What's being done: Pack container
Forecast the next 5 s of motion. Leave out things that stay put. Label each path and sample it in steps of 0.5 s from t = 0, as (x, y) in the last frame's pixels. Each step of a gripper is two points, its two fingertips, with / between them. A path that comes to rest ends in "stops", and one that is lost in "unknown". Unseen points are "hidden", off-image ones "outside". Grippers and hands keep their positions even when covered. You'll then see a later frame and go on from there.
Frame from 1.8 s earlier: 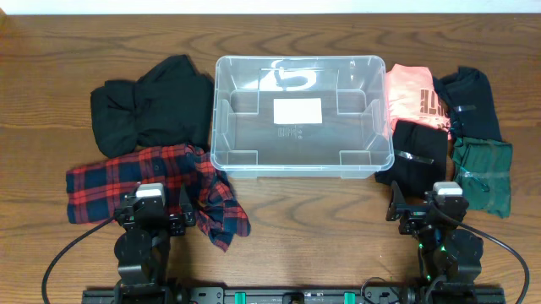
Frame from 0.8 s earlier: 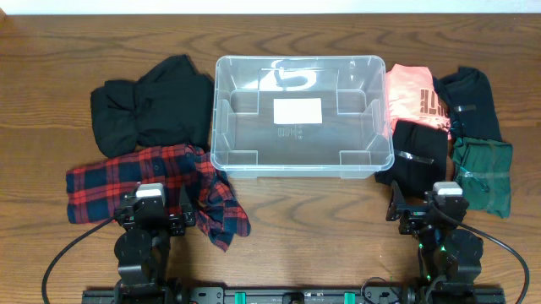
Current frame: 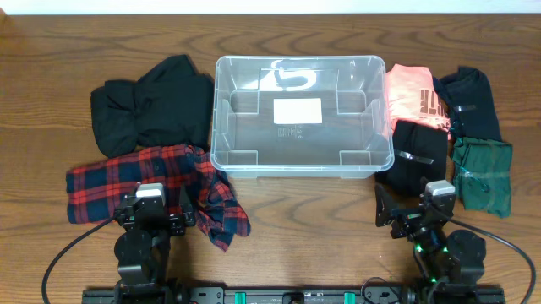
green taped garment: (482, 176) hidden (482, 176) (482, 176) (482, 176) (477, 165) (437, 83) (356, 95) (276, 107) (263, 113) (267, 117)
robot's right gripper: (378, 185)/(419, 179) (381, 148)/(423, 147) (453, 113)/(489, 134) (505, 145)/(530, 175) (494, 163)/(507, 186) (492, 160)/(493, 161) (448, 81)/(449, 82) (294, 84)/(295, 85) (267, 93)/(271, 98) (340, 72)/(355, 85) (466, 107)/(494, 137)

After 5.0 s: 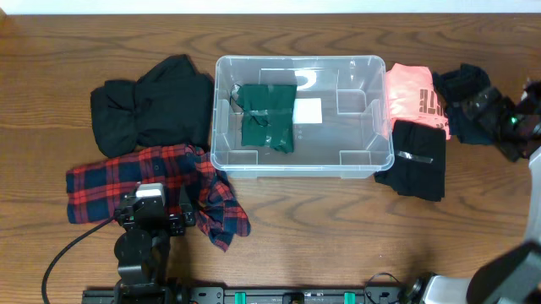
small black taped garment: (416, 160) (416, 160) (412, 160) (418, 133) (344, 106) (319, 113) (313, 125) stops
robot's right gripper: (466, 107)/(494, 137) (426, 142)/(451, 160) (425, 145)/(428, 148) (445, 116)/(446, 116) (354, 87)/(354, 87) (320, 106)/(323, 108) (358, 80)/(383, 86) (498, 102)/(523, 133) (484, 114)/(501, 140) (476, 119)/(486, 133) (470, 134)/(471, 136)

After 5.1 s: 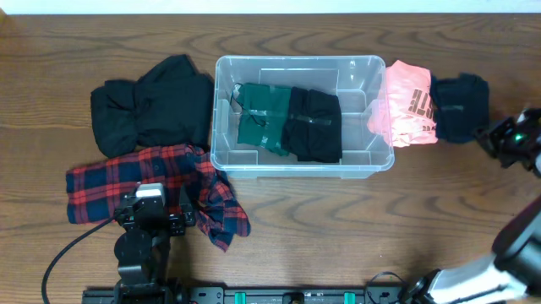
navy taped garment: (460, 107) (401, 80) (372, 81) (362, 100) (352, 119) (348, 127) stops
pink printed shirt: (407, 106) (407, 106) (407, 106) (407, 106) (407, 106) (407, 106) (407, 106) (407, 106) (423, 110) (395, 113) (338, 115)
robot's right gripper: (477, 125)/(478, 127) (421, 87)/(421, 87) (353, 83)/(354, 83) (355, 120)/(362, 126) (359, 99)/(376, 100) (399, 87)/(425, 95) (434, 95)/(454, 113) (411, 97)/(424, 108) (421, 114)/(422, 116) (424, 75)/(426, 75) (283, 90)/(284, 91)

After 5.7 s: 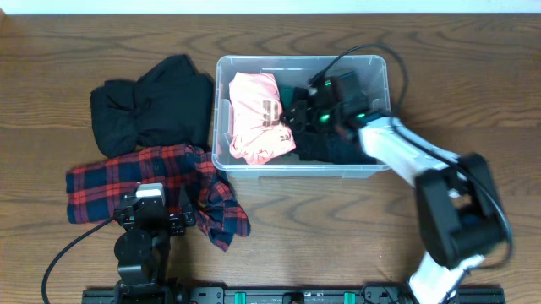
robot's right gripper: (283, 114)/(296, 118) (336, 110)/(366, 100) (388, 154)/(442, 136) (388, 155)/(441, 139) (412, 158)/(471, 152) (414, 165)/(474, 160) (446, 164)/(510, 169) (410, 183)/(460, 185) (395, 185)/(441, 185) (392, 191)/(437, 191) (389, 200)/(433, 201)

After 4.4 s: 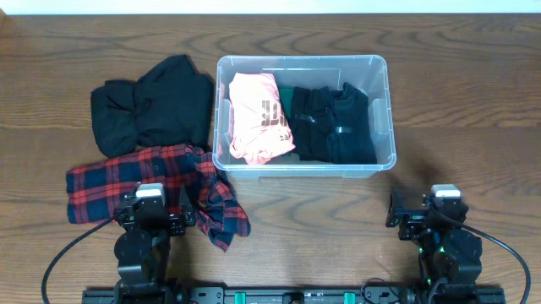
red plaid shirt: (162, 189) (162, 189) (162, 189) (162, 189) (162, 189) (162, 189) (166, 188) (181, 148) (200, 98) (239, 88) (293, 104)
robot's left gripper: (137, 191)/(182, 186) (137, 190)/(182, 186) (161, 211)/(200, 203) (110, 180)/(151, 155) (70, 224)/(77, 182) (84, 227)/(87, 190) (102, 200)/(105, 191) (88, 181)/(88, 179) (121, 102)/(123, 101) (275, 53)/(277, 52) (332, 80)/(334, 78)
robot's right gripper: (393, 188)/(438, 188) (389, 200)/(433, 201) stops

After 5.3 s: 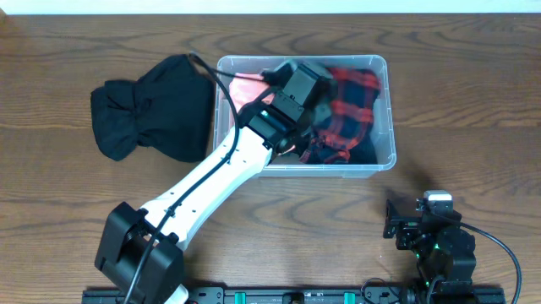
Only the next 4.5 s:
navy taped garment: (351, 126) (351, 126) (351, 126) (351, 126) (351, 126) (351, 130) (351, 140) (351, 149) stops
red plaid shirt: (325, 114) (314, 116) (312, 117) (309, 118) (306, 121) (305, 125) (304, 130) (303, 135) stops
clear plastic bin: (303, 116) (303, 116) (303, 116) (303, 116) (303, 116) (304, 118) (304, 124) (304, 129) stops
robot's left gripper: (312, 109)/(314, 107) (247, 136)/(278, 126) (262, 105)/(276, 105) (261, 133)/(275, 136) (308, 75)/(326, 79) (319, 114)/(335, 118) (209, 67)/(243, 63) (75, 127)/(95, 100) (97, 151)/(113, 126) (117, 136)/(121, 129)

